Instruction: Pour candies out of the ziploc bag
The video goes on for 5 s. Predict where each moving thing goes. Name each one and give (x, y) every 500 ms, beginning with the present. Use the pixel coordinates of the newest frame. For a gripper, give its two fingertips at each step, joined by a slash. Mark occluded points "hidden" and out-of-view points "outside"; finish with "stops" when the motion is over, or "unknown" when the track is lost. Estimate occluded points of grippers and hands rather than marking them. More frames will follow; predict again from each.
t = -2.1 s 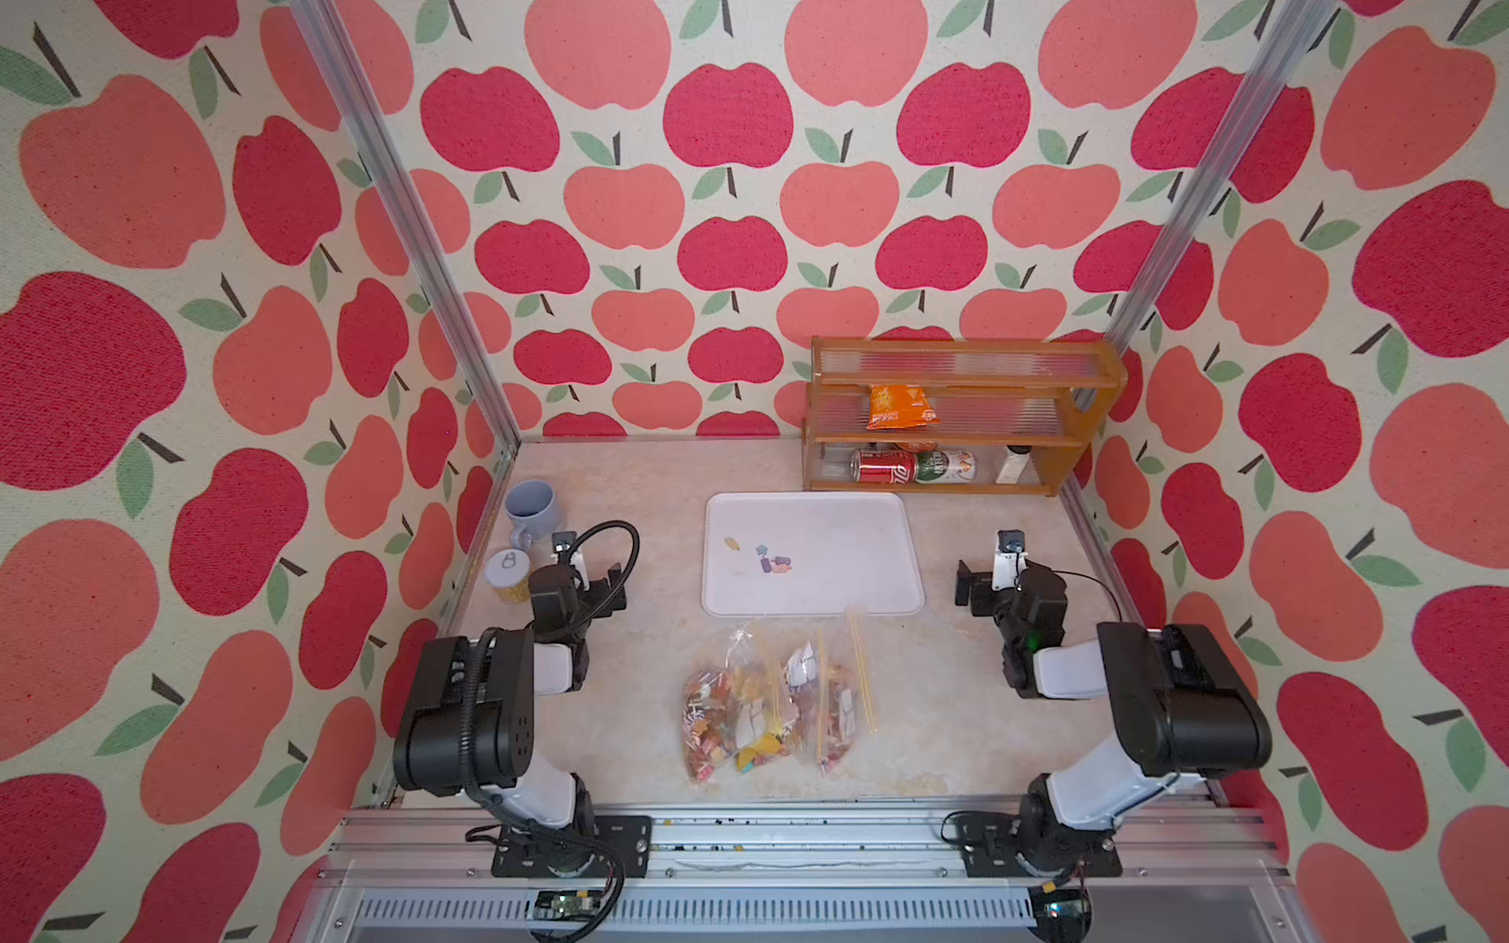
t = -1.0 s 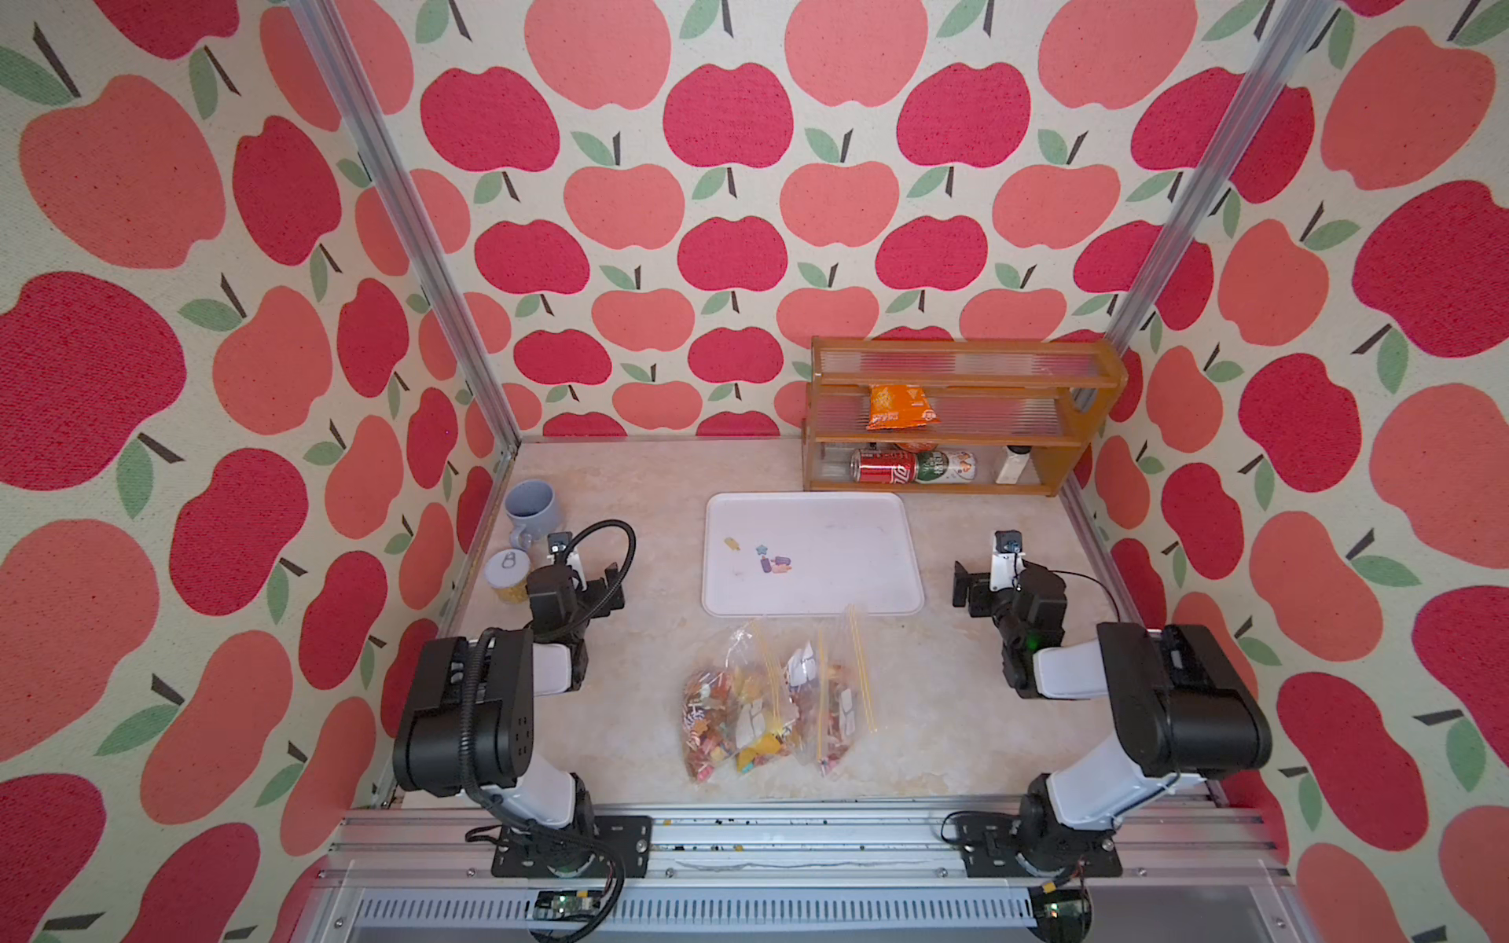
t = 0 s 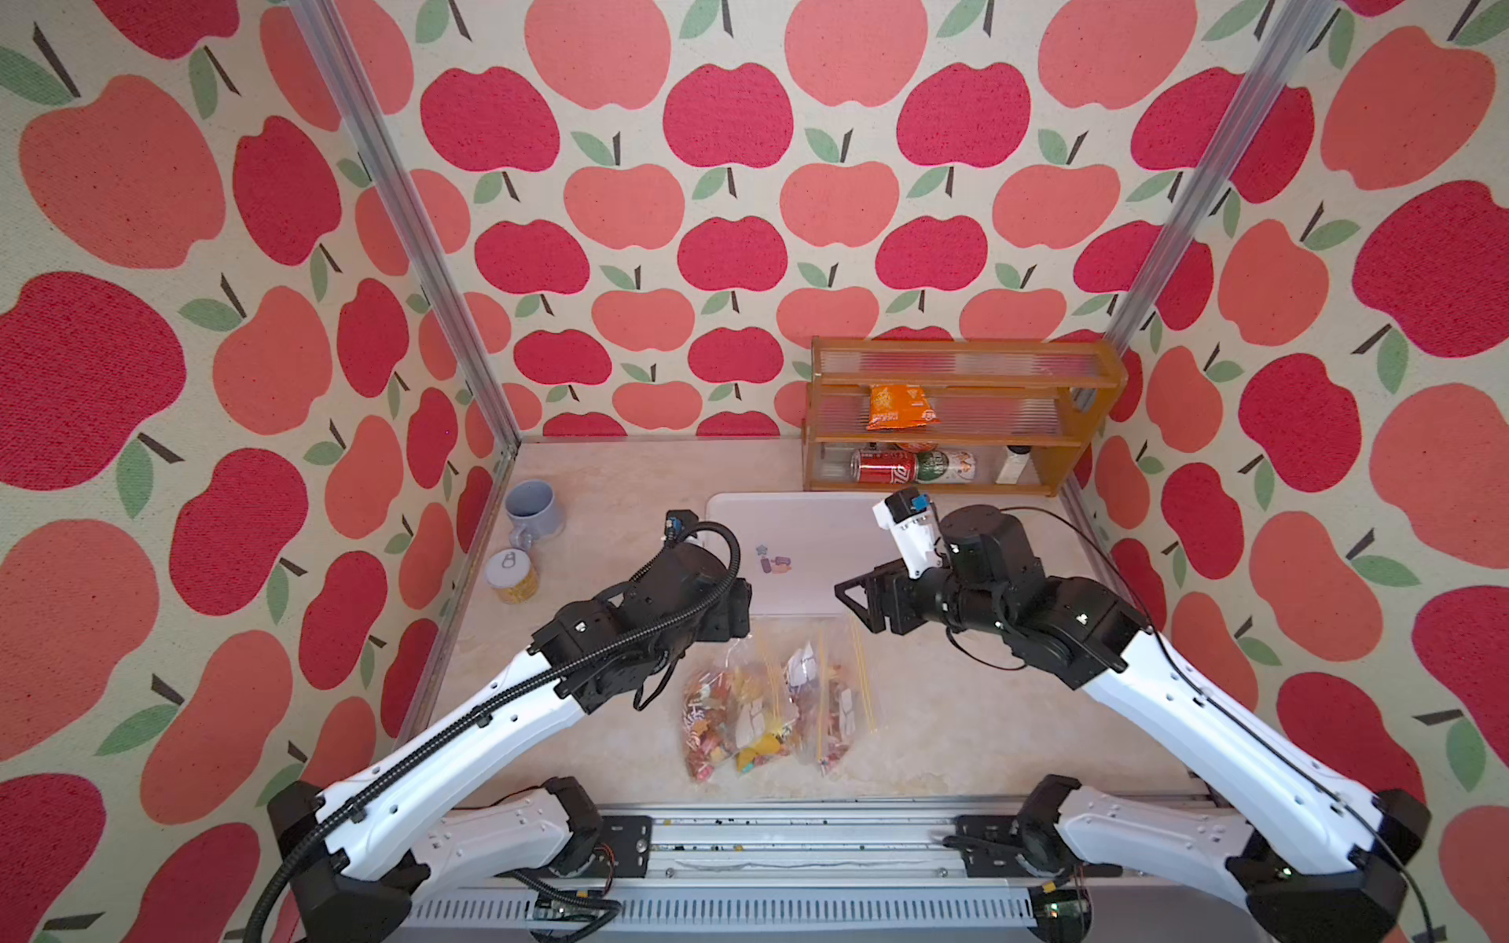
robot's left gripper: (684, 590)/(744, 589) (727, 648)/(778, 648) (808, 614)/(853, 618) (840, 629)/(868, 633) (846, 629)/(859, 630) (842, 631)/(845, 631) (842, 624)/(852, 623) (839, 628)/(853, 627) (843, 628)/(856, 628) (854, 631)/(872, 631) (854, 638)/(869, 638)
robot's right gripper: (838, 588)/(875, 573) (834, 631)/(848, 627) (902, 630)/(918, 631) (873, 652)/(883, 653) (857, 649)/(864, 649) (866, 649)/(873, 650) (866, 648)/(874, 650) (863, 640)/(871, 642) (865, 637)/(872, 639) (889, 625)/(896, 628) (884, 633)/(891, 636)

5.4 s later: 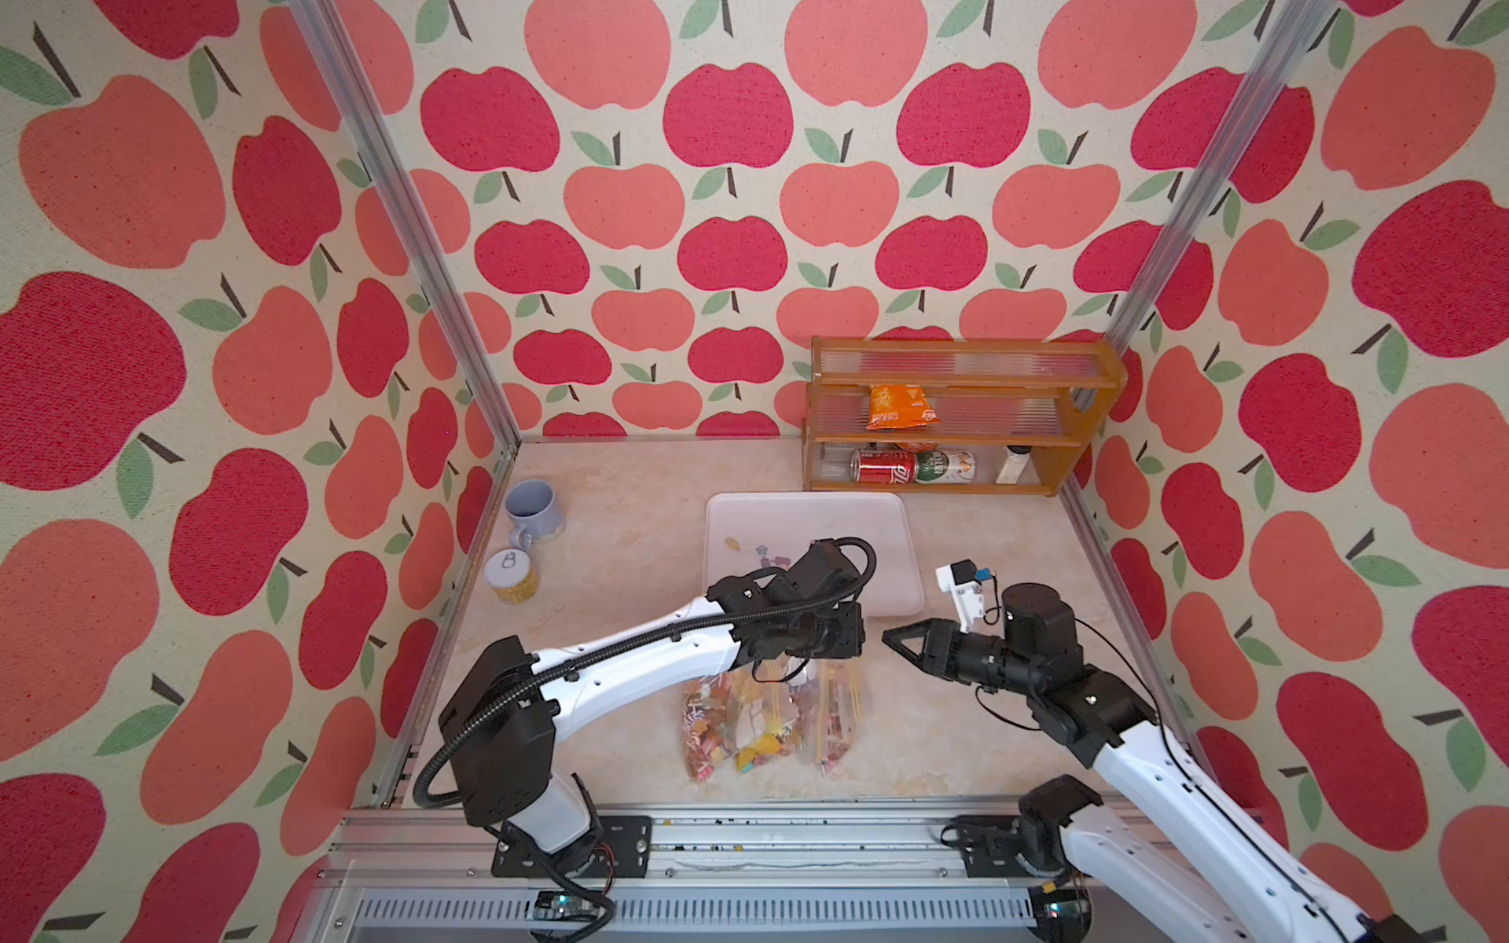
robot's right gripper: (884, 636)/(890, 639) (877, 639)/(884, 642) (868, 635)/(876, 639) (860, 630)/(868, 635) stops

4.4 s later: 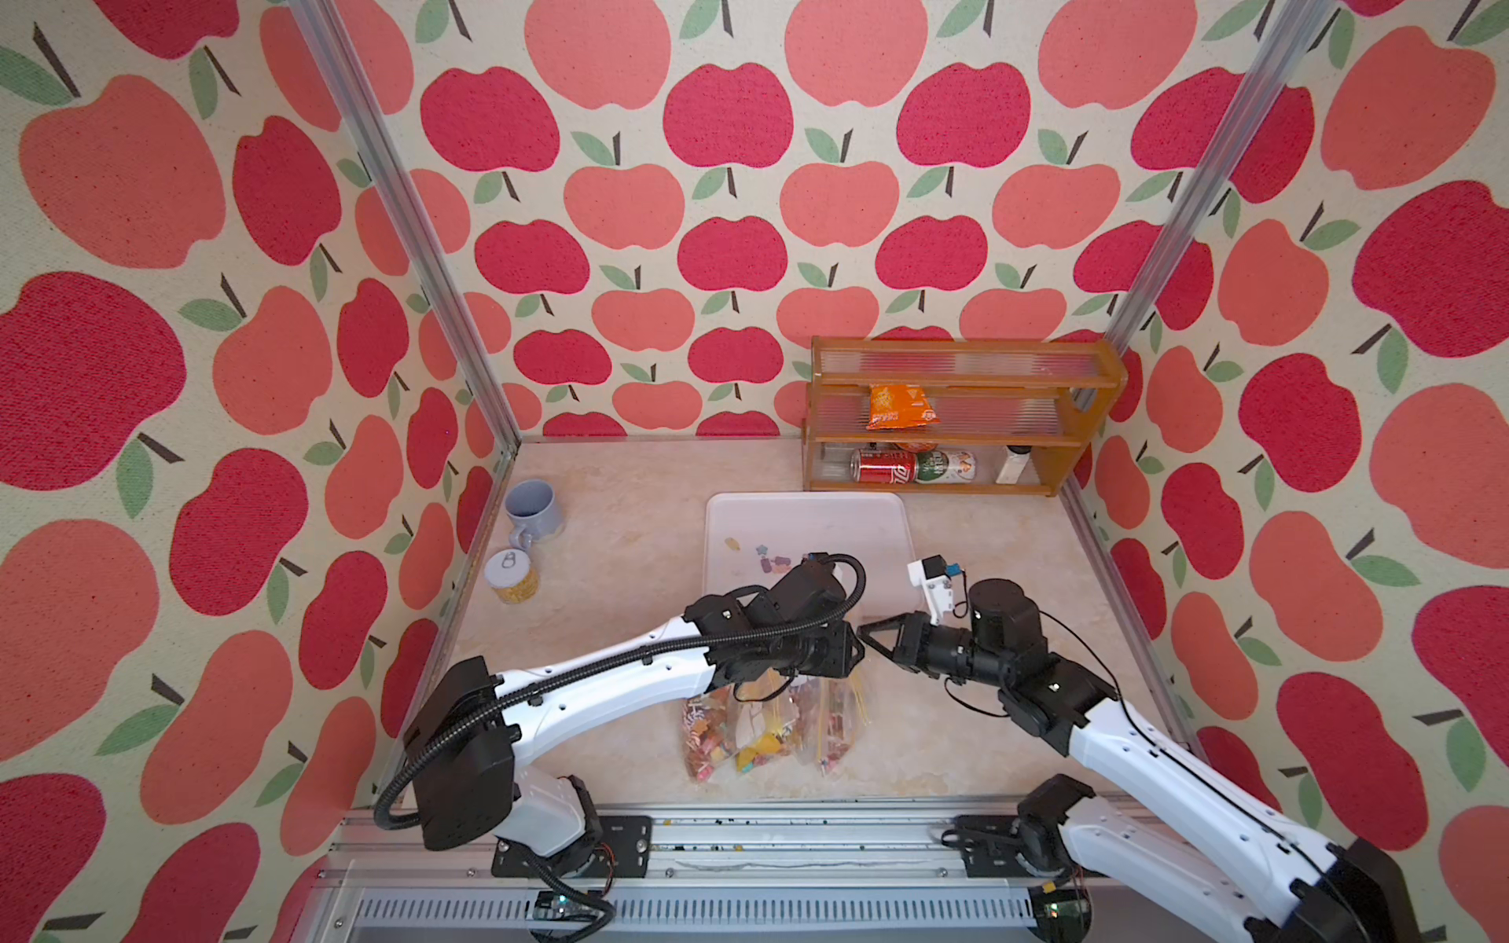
clear ziploc bag of candies: (837, 703) (837, 703) (837, 702) (843, 692) (848, 684) (843, 692) (842, 695) (849, 700) (879, 696) (892, 620) (852, 500)
robot's left gripper: (839, 652)/(860, 654) (846, 653)/(848, 653) (840, 650)/(842, 650) (826, 648)/(828, 648) (818, 642)/(819, 642) (830, 633)/(864, 635) (776, 619)/(816, 620) (743, 631)/(780, 630) (754, 639)/(794, 639) (747, 585)/(799, 571) (744, 534)/(769, 502)
robot's right gripper: (858, 631)/(859, 631) (858, 632)/(858, 632) (867, 634)/(867, 634) (885, 635)/(886, 635) (907, 634)/(908, 634) (891, 611)/(916, 613) (844, 635)/(878, 634) (836, 648)/(838, 647) (887, 645)/(888, 645) (902, 556)/(903, 556) (824, 425)/(824, 425)

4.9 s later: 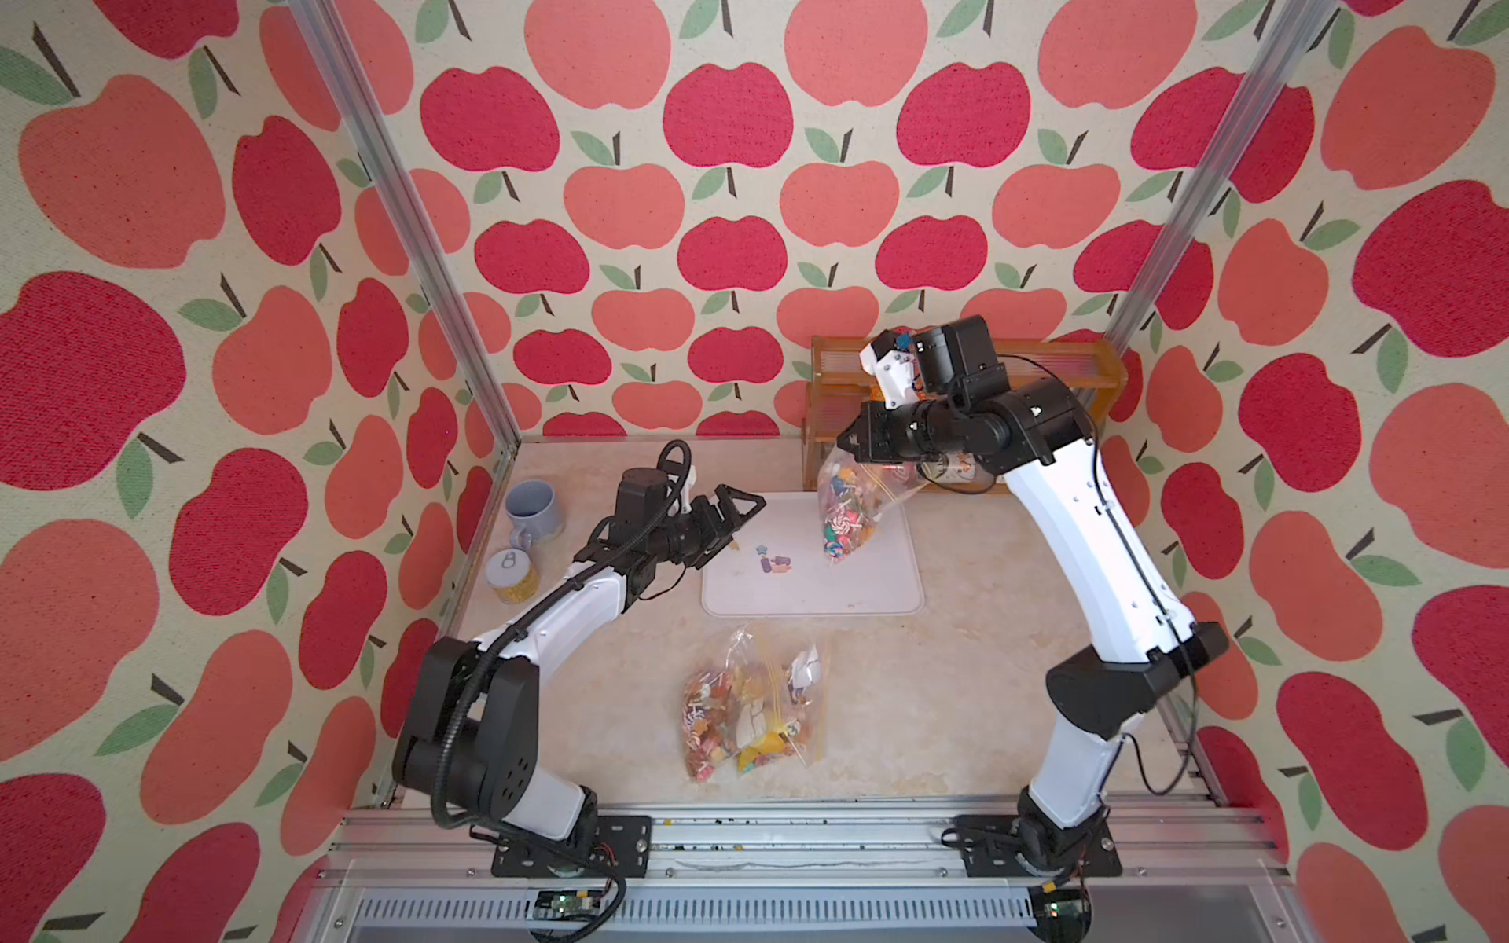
clear ziploc bag of candies: (858, 500) (826, 500) (812, 500) (815, 490) (815, 477) (816, 471) (813, 460) (809, 440) (821, 432) (824, 426) (810, 437)
robot's left gripper: (734, 536)/(763, 505) (767, 516)/(775, 484) (791, 509)/(795, 482) (788, 516)/(789, 488) (796, 512)/(794, 493) (806, 501)/(804, 485) (806, 484)/(805, 478) (814, 492)/(810, 468) (823, 461)/(820, 446) (826, 454)/(825, 444) (811, 466)/(810, 459)
robot's right gripper: (839, 441)/(839, 441) (803, 430)/(804, 430) (799, 432)/(800, 432) (795, 426)/(796, 426) (789, 419)/(790, 419) (786, 417)/(786, 417) (781, 410)/(781, 410) (785, 390)/(786, 390) (787, 388)/(788, 388) (812, 367)/(813, 367) (814, 378)/(814, 378)

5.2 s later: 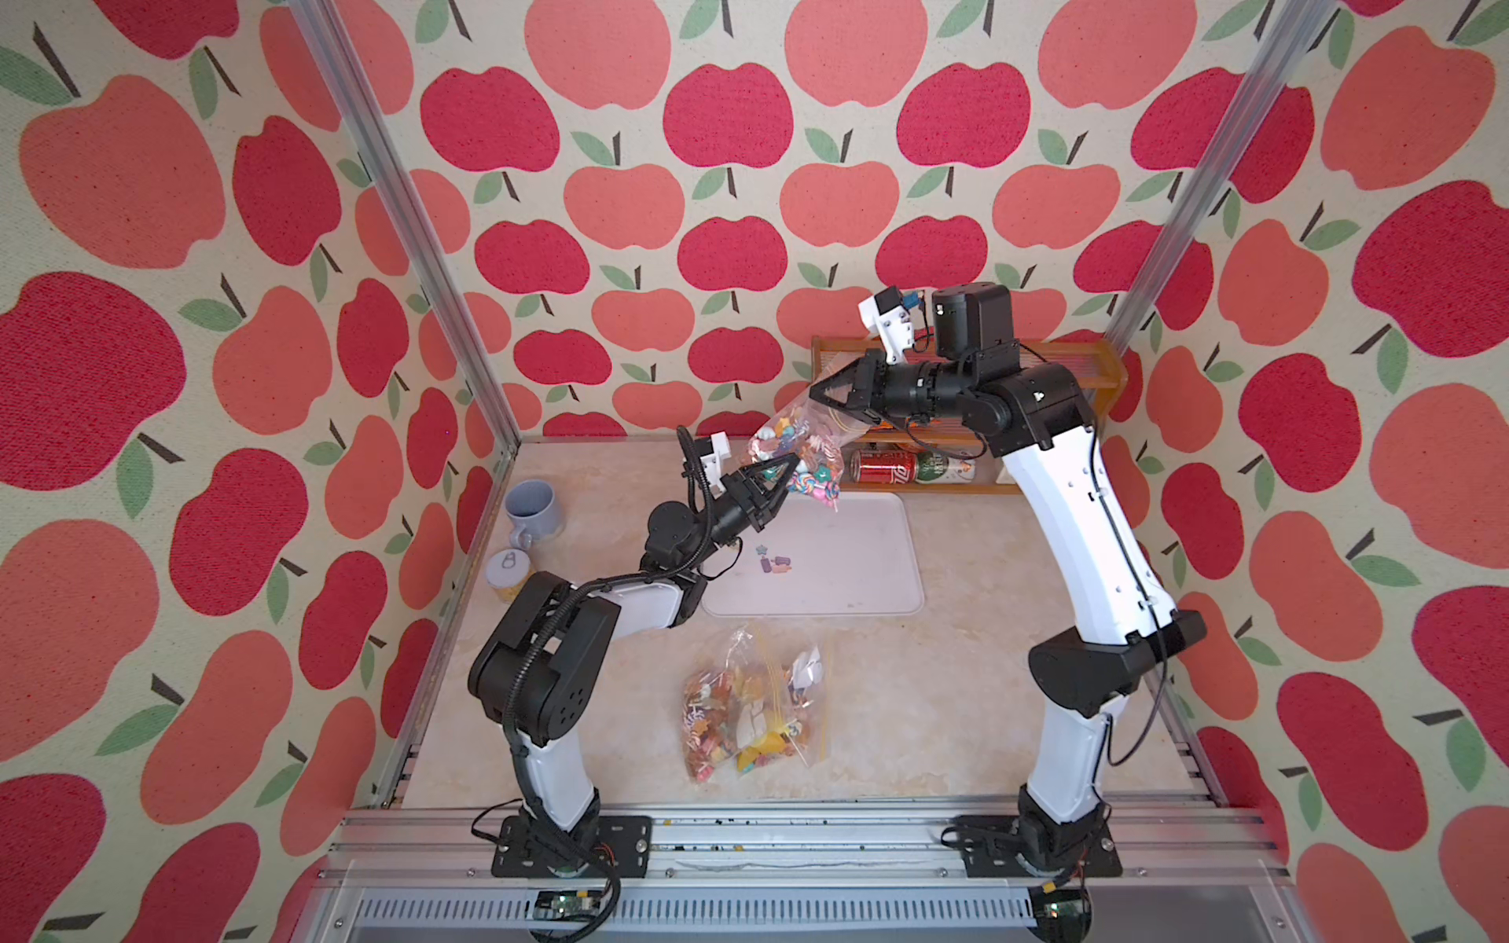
clear ziploc bag of candies: (804, 443) (792, 501) (788, 540) (795, 548) (803, 547) (813, 540) (823, 533) (821, 531) (809, 528) (790, 524) (777, 523)
robot's left gripper: (797, 467)/(795, 460) (774, 510)/(775, 501) (768, 564)/(771, 555) (768, 553)/(772, 545) (771, 536)/(774, 529) (775, 527)/(779, 520) (791, 513)/(795, 507) (780, 511)/(784, 504) (763, 501)/(767, 494) (741, 494)/(745, 488) (736, 495)/(740, 489)
robot's right gripper: (812, 391)/(813, 391) (817, 453)/(817, 454) (824, 515)/(824, 515) (836, 517)/(837, 518) (842, 520)/(842, 520) (845, 520)/(845, 520) (860, 512)/(860, 513) (848, 512)/(849, 512) (832, 502)/(832, 503) (809, 503)/(809, 503) (803, 505)/(803, 505)

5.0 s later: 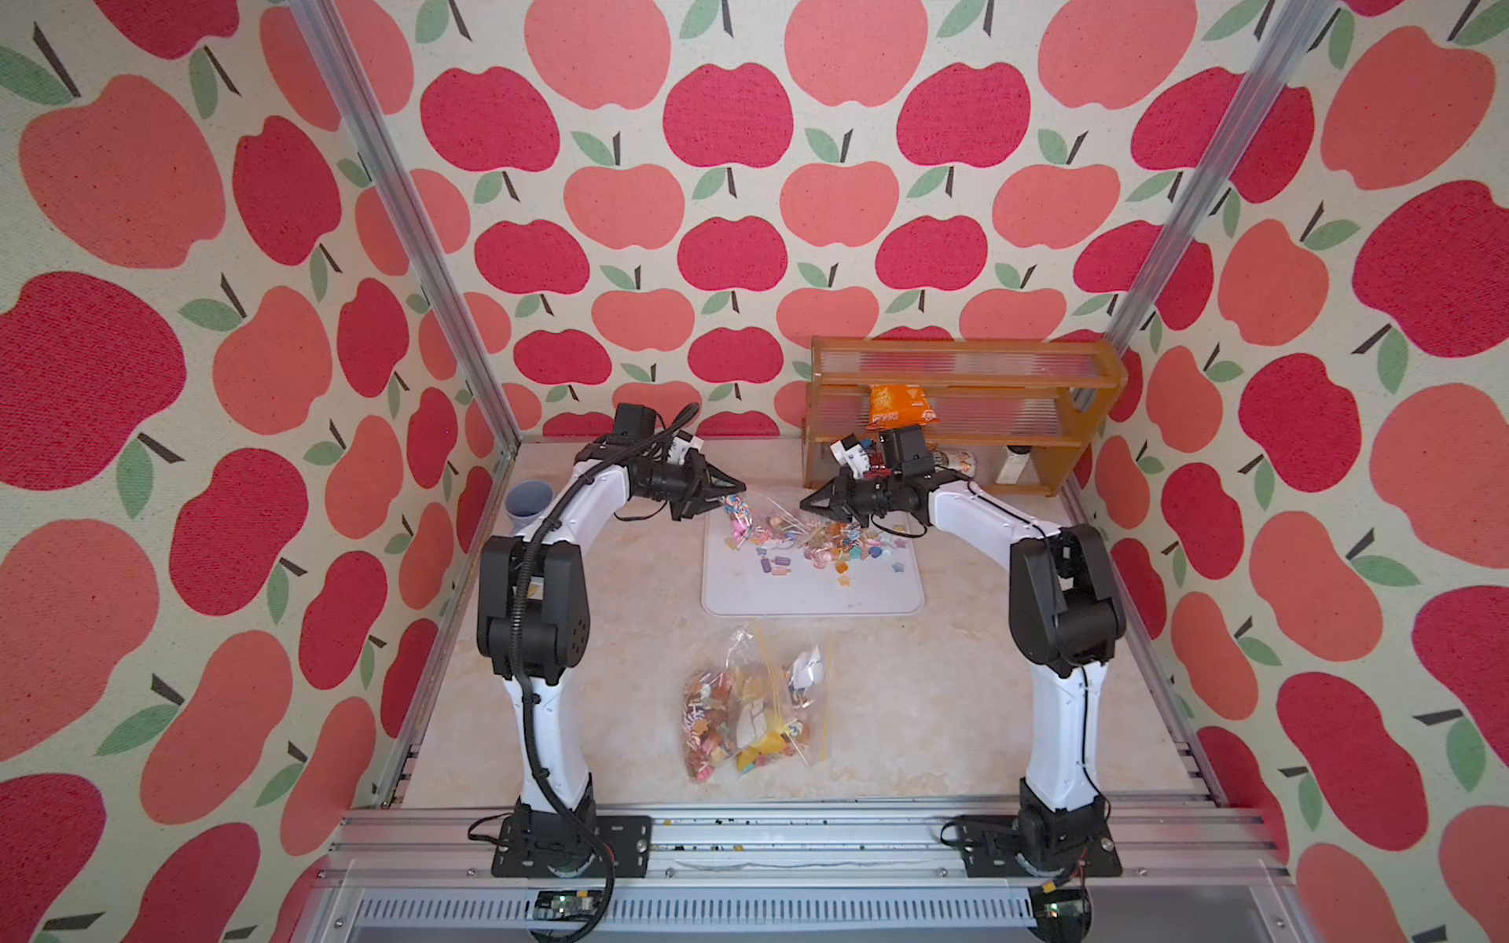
clear ziploc bag of candies: (778, 523) (764, 523) (752, 521) (758, 524) (776, 532) (792, 541) stops
robot's left gripper: (737, 496)/(741, 489) (722, 494)/(726, 487) (710, 488)/(713, 481) (709, 491)/(713, 485) (726, 509)/(731, 502) (717, 507)/(724, 497) (727, 531)/(741, 514) (734, 543)/(753, 528) (742, 540)/(760, 527) (753, 533)/(757, 530) (753, 532)/(754, 532)
robot's right gripper: (804, 505)/(804, 505) (794, 506)/(794, 506) (782, 509)/(782, 510) (782, 512)/(782, 512) (805, 519)/(805, 519) (848, 533)/(849, 533) (845, 535)/(846, 537) (835, 540)/(836, 542) stops

